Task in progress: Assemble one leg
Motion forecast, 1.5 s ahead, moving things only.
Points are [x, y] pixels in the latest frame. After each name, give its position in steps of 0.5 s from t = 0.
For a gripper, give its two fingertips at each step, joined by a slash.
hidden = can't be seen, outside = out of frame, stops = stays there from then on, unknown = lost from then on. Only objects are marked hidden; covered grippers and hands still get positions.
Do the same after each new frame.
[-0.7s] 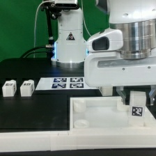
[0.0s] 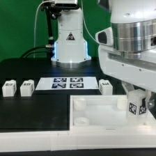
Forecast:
robot gripper: [130, 100]/[146, 109] [136, 101]/[140, 114] [139, 99]/[138, 113] [139, 98]/[140, 113]

